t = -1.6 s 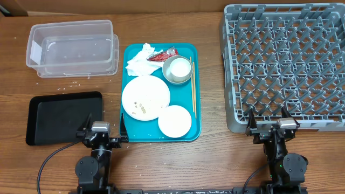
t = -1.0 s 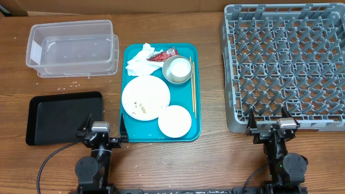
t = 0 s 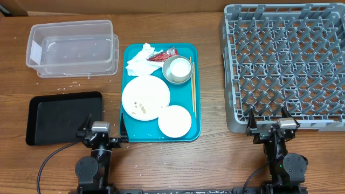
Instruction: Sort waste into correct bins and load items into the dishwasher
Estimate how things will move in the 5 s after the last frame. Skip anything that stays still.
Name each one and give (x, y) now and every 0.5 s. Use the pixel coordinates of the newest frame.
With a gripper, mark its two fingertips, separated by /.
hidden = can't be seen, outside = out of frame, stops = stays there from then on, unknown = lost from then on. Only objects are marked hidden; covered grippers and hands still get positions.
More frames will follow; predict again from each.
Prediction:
red wrapper: (163, 55) (163, 55) (163, 55) (163, 55) (163, 55) (163, 55) (163, 55) (163, 55) (163, 55) (164, 52) (154, 43)
robot's left gripper: (92, 114)/(121, 114) (115, 107)/(142, 120) (101, 94)/(136, 112) (115, 24)/(143, 50) (144, 5)/(160, 20) (101, 27)/(132, 40) (111, 32)/(140, 44) (129, 46)/(154, 54) (143, 52)/(158, 55) (150, 60)/(154, 61) (149, 51)/(149, 51)

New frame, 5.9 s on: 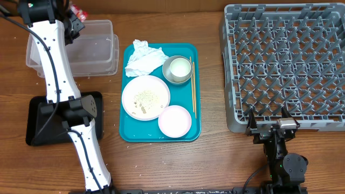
red wrapper: (76, 12) (81, 32) (68, 53) (59, 60) (58, 60) (58, 60) (58, 60) (58, 60) hidden (54, 60) (54, 60)
folded white napkin: (145, 63) (145, 63) (145, 63) (145, 63) (145, 63) (145, 62) (145, 52) (115, 25) (78, 51) (74, 55) (74, 56)
robot's left gripper: (73, 39)/(73, 38) (77, 53)/(77, 53) (60, 59)/(74, 49) (106, 47)/(118, 42) (134, 50)/(150, 51) (137, 61)/(150, 63) (143, 59)/(143, 59) (110, 21)/(110, 21) (58, 42)/(75, 21) (113, 29)/(134, 21) (132, 47)/(152, 47)

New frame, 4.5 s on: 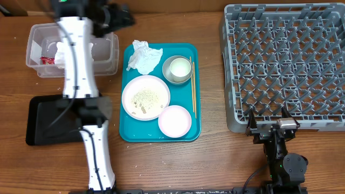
crumpled white napkin: (144, 57) (145, 58) (145, 58) (134, 58) (106, 56) (79, 55) (68, 54) stops
robot's left gripper: (117, 30)/(138, 22) (132, 48)/(152, 49) (136, 60)/(154, 60) (144, 63)/(144, 63) (107, 15)/(107, 15) (67, 42)/(79, 26) (56, 35)/(72, 16) (50, 51)/(73, 30) outside/(19, 39) outside/(23, 38) outside/(23, 38)
robot's right gripper: (252, 110)/(282, 108) (252, 110)/(282, 108) (252, 110)/(282, 108) (252, 110)/(282, 108) (252, 110)/(282, 108) (252, 110)/(282, 108) (252, 110)/(282, 108) (252, 110)/(282, 108) (252, 110)/(282, 108) (234, 129)/(260, 107) (294, 129)/(328, 108)

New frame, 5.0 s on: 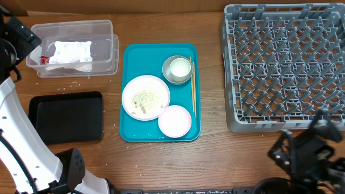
white cup: (180, 68) (180, 68) (180, 68) (180, 68) (180, 68) (180, 68) (180, 68) hidden (194, 57) (258, 26) (279, 32)
robot's right gripper: (294, 129)/(328, 108) outside outside (154, 68)/(173, 65) (162, 66)/(186, 61) (160, 69)/(178, 63) (167, 73)/(176, 70) (172, 76)/(174, 75) (178, 55)/(178, 55) (266, 21)/(266, 21) (285, 25)/(285, 25)

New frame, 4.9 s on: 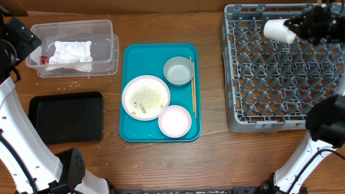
white cup: (279, 31) (278, 37) (275, 41) (279, 48) (283, 53) stops
robot's right gripper: (284, 25)/(284, 25) (286, 32)/(286, 32) (283, 36)/(283, 36) (292, 45)/(292, 46) (322, 49)/(322, 52) (293, 22)/(294, 23) (282, 37)/(283, 38) (282, 45)/(282, 45) (301, 49)/(301, 49) (285, 18)/(285, 18) (280, 46)/(281, 46)

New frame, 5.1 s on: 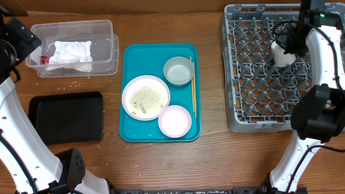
robot's right gripper: (284, 48)/(284, 48) (286, 33)/(286, 33) (278, 39)/(278, 39) (285, 45)/(285, 45) (279, 45)/(279, 45) (293, 56)/(293, 56) (285, 49)/(285, 49) (195, 41)/(211, 44) (155, 67)/(169, 66) (162, 72)/(172, 71) (166, 74)/(166, 74)

